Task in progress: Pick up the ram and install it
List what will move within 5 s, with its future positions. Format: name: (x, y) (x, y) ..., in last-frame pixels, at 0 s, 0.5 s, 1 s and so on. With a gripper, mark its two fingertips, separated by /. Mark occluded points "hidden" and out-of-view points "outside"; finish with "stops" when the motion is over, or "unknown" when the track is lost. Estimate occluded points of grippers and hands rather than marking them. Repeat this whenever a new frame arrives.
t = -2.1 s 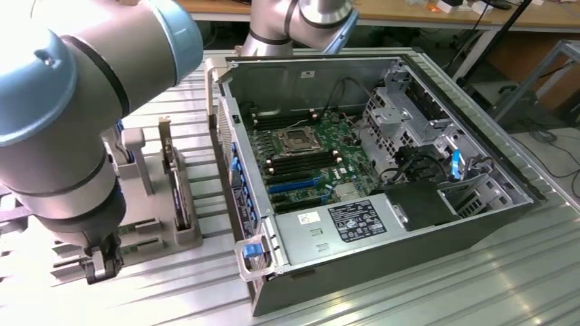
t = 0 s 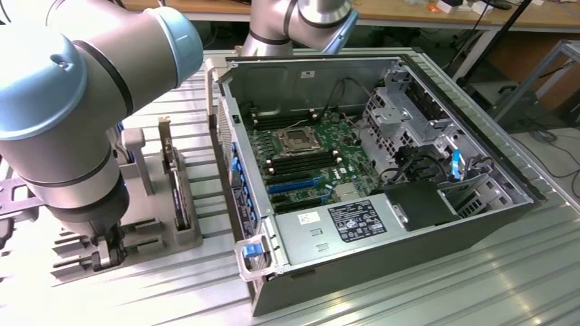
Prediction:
green RAM stick: (107, 255) (107, 255) (107, 255) (107, 255) (107, 255) (107, 255) (107, 255) (107, 255) (107, 255) (104, 250) (100, 244)
gripper: (118, 240)/(120, 255) (118, 242)/(120, 258) (118, 243)/(120, 259) (118, 244)/(120, 260) (118, 245)/(120, 260) (119, 248)/(120, 259) (119, 249)/(120, 258) (119, 251)/(120, 256) (119, 252)/(120, 255) (116, 248)/(116, 250) (112, 241)/(112, 243)

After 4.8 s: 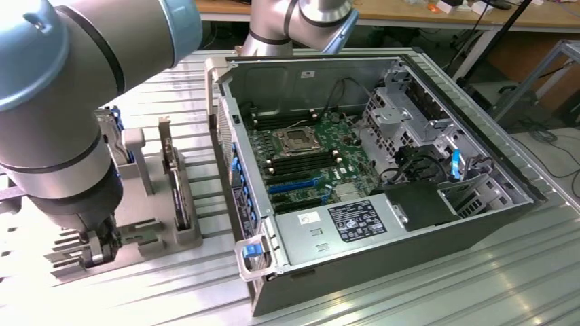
green RAM stick: (101, 246) (97, 240) (91, 233) (84, 226) (78, 218) (71, 209) (67, 201) (72, 195) (77, 189) (81, 183) (86, 177)
gripper: (113, 243)/(113, 246) (109, 237)/(109, 240) (106, 232)/(106, 235) (100, 223)/(100, 226) (93, 214)/(94, 217) (87, 205)/(88, 208) (82, 197)/(82, 200) (76, 185)/(76, 188) (74, 180)/(74, 183) (84, 178)/(84, 181) (109, 175)/(109, 178)

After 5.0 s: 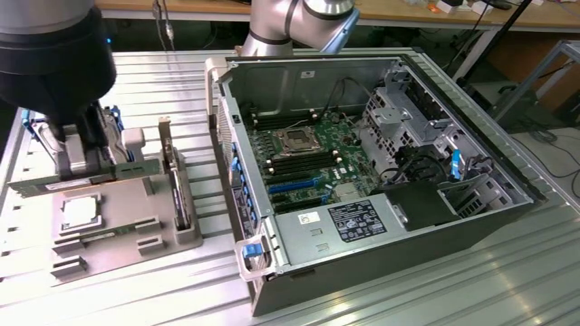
green RAM stick: (86, 177) (119, 173) (153, 168) (186, 163) (218, 157) (244, 148) (264, 138) (284, 129) (300, 122) (313, 115) (316, 107)
gripper: (109, 175)/(109, 178) (141, 170)/(142, 173) (175, 165)/(176, 168) (199, 161)/(200, 164) (234, 155)/(235, 158) (256, 147)/(257, 149) (267, 137)/(268, 139) (283, 130)/(284, 132) (305, 122)/(306, 124) (318, 116)/(319, 118) (319, 108)/(320, 109)

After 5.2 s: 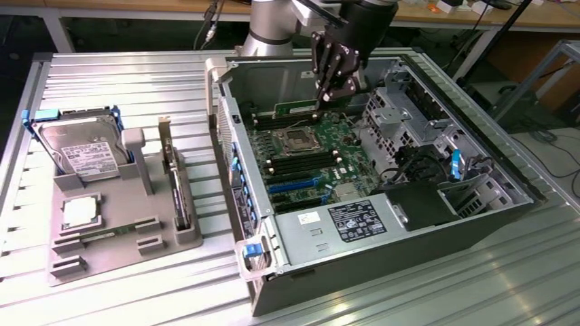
green RAM stick: (317, 104) (317, 104) (317, 104) (317, 105) (316, 107) (314, 115) (313, 121) (312, 126) (311, 130) (311, 133) (312, 135)
gripper: (319, 105)/(320, 107) (319, 104)/(320, 106) (319, 104)/(320, 106) (319, 104)/(320, 106) (317, 107)/(318, 109) (314, 115)/(315, 117) (313, 120)/(314, 122) (312, 125)/(313, 127) (312, 129)/(313, 130) (313, 133)/(314, 135) (313, 136)/(314, 138)

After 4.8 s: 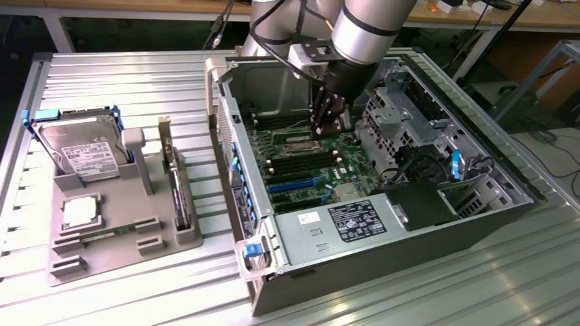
green RAM stick: (312, 135) (312, 136) (312, 139) (313, 142) (314, 146) (314, 149) (314, 153) (312, 156) (311, 158) stops
gripper: (313, 136)/(314, 137) (313, 137)/(313, 138) (313, 139)/(313, 141) (314, 142)/(315, 143) (315, 147)/(316, 148) (315, 150)/(316, 152) (315, 152)/(316, 153) (313, 156)/(314, 158) stops

